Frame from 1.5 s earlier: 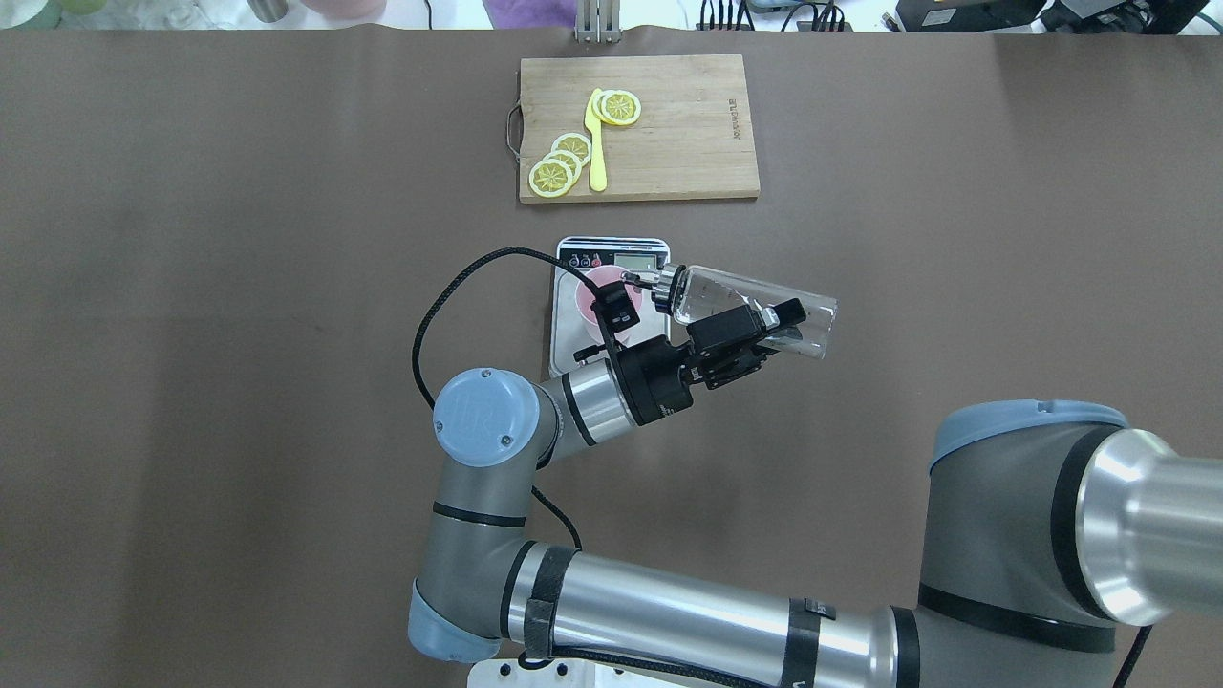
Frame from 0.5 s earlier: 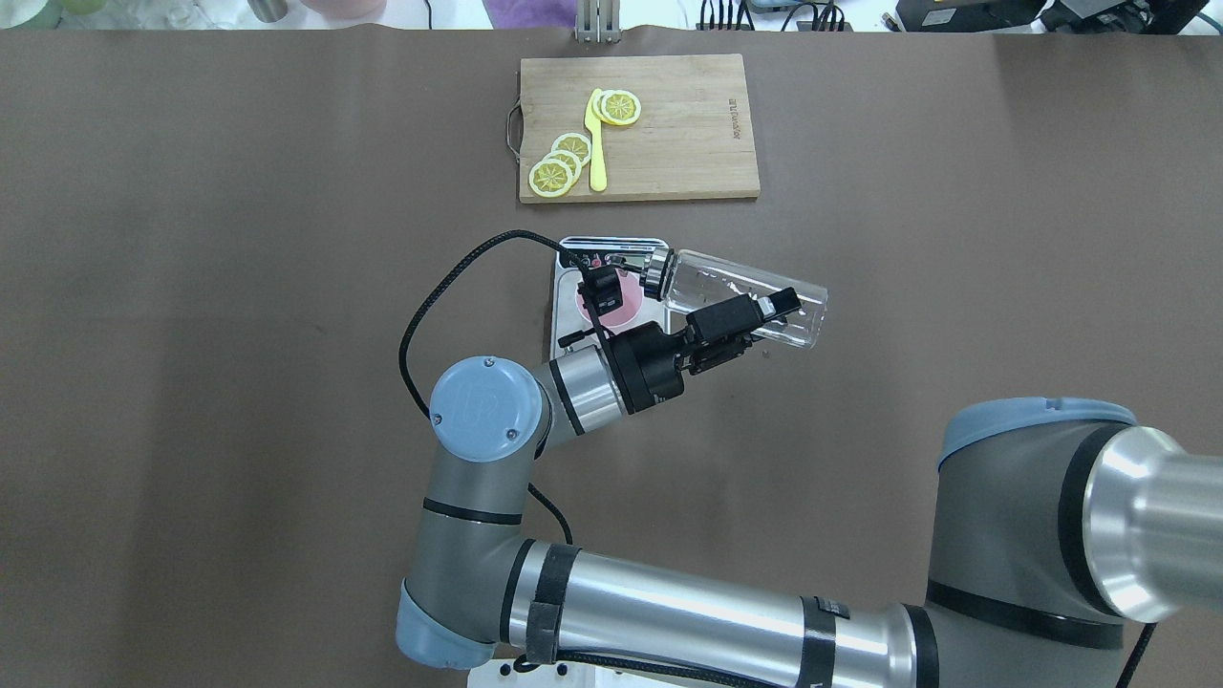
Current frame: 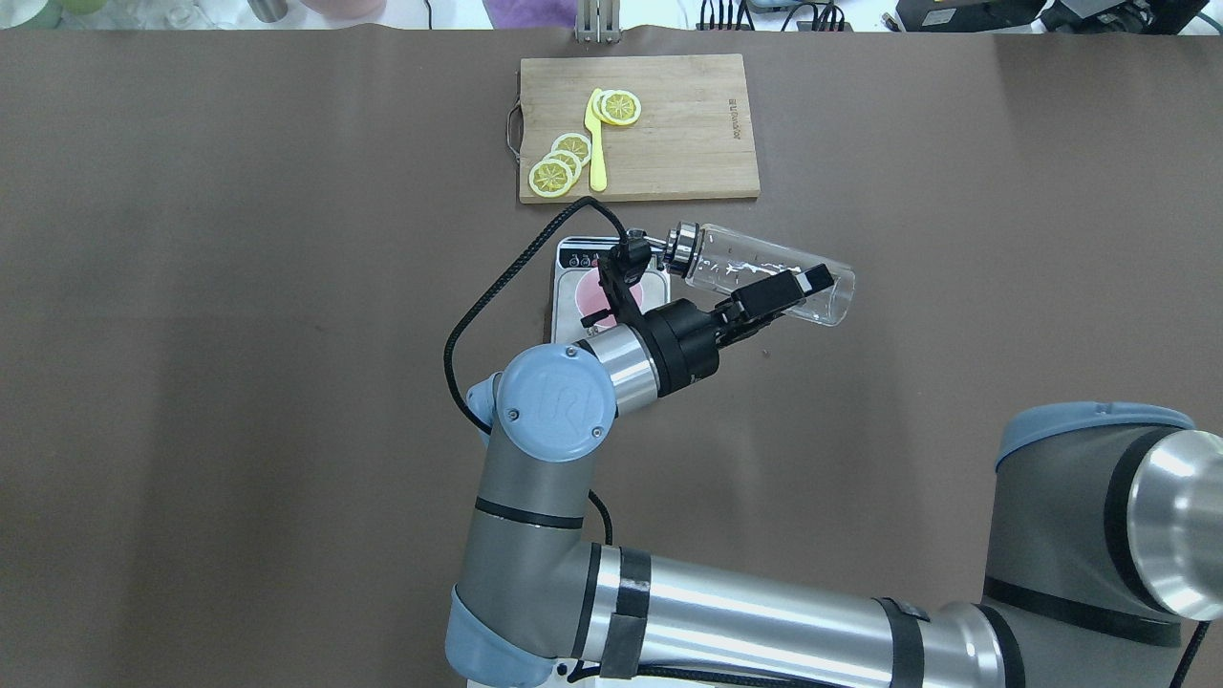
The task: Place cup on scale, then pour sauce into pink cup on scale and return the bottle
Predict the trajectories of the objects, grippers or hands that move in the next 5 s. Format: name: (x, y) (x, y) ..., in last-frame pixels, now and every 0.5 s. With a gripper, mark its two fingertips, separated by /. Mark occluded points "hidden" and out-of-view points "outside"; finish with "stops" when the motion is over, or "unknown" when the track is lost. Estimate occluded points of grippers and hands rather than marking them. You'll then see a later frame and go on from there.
clear glass sauce bottle with metal spout: (759, 271) (811, 238) (863, 205) (915, 172) (955, 144) (998, 152) (1047, 167) (1097, 182) (1109, 200) (1116, 219) (1120, 231)
black two-finger gripper: (829, 273)/(808, 302) (884, 240)/(855, 270) (939, 207)/(901, 238) (993, 174)/(947, 207) (1051, 151)/(972, 193) (1052, 180)/(975, 207) (1075, 193)/(1007, 217) (1105, 200)/(1048, 225) (1107, 217)/(1056, 238) (1105, 234)/(1059, 252) (1105, 246)/(1062, 262)

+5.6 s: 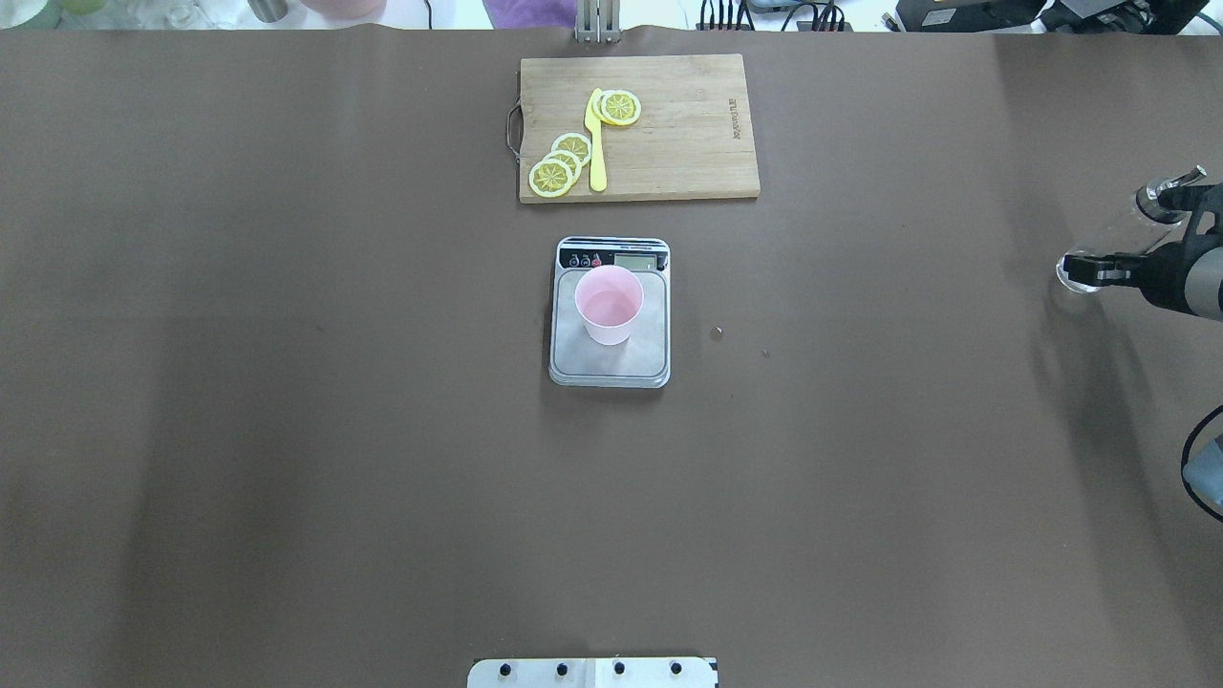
black two-finger gripper: (1108, 250)/(1066, 268) (1105, 254)/(1063, 271) (1103, 256)/(1061, 273) (1103, 256)/(1061, 271) (1101, 254)/(1057, 268) (1099, 253)/(1055, 266) (1103, 255)/(1060, 268) (1118, 264)/(1067, 276) (1157, 300)/(1090, 308) (1178, 323)/(1106, 331) outside

